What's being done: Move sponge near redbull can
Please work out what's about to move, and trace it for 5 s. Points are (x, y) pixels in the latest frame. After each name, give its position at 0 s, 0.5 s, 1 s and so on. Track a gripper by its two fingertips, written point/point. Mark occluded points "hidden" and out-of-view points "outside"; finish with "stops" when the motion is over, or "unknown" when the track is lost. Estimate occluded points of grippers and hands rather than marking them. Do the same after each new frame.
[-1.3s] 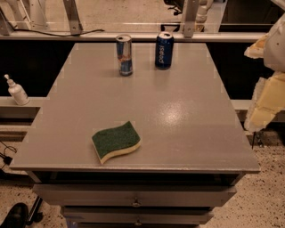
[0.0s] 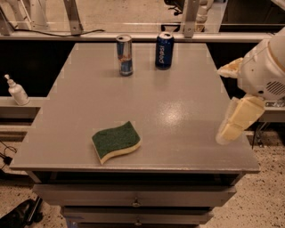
green and yellow sponge: (116, 142) (116, 142) (116, 142) (116, 142) (116, 142) (116, 141) (114, 136) (127, 127) (136, 120) (148, 111) (162, 97)
robot gripper: (220, 141)/(218, 72) (196, 148)/(197, 82) (172, 154)/(175, 91) (150, 158)/(157, 100) (134, 159)/(143, 107) (122, 155)/(131, 112) (119, 143)/(126, 116) (133, 132)/(139, 107) (142, 125)/(148, 100) (153, 116)/(161, 93) (165, 103)/(174, 83)

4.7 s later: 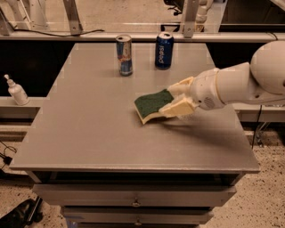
green and yellow sponge: (155, 106) (165, 93) (169, 80) (165, 71) (161, 66) (156, 66) (151, 67) (148, 67) stops
blue pepsi can: (164, 51) (164, 51) (164, 51) (164, 50) (164, 47) (163, 47) (161, 46) stops
robot gripper: (159, 111)/(167, 89) (168, 99)/(178, 80) (170, 85)/(181, 68) (166, 76)/(177, 60) (161, 70)/(172, 55) (157, 70)/(168, 56) (153, 70)/(164, 56) (150, 71)/(161, 57) (149, 72)/(161, 58) (148, 76)/(165, 57) (149, 81)/(177, 51)

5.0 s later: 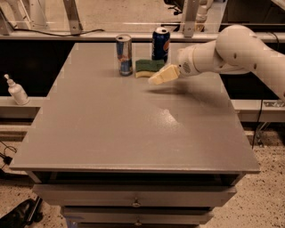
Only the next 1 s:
robot gripper: (149, 81)/(177, 51) (157, 82)/(184, 49) (172, 82)/(196, 45)

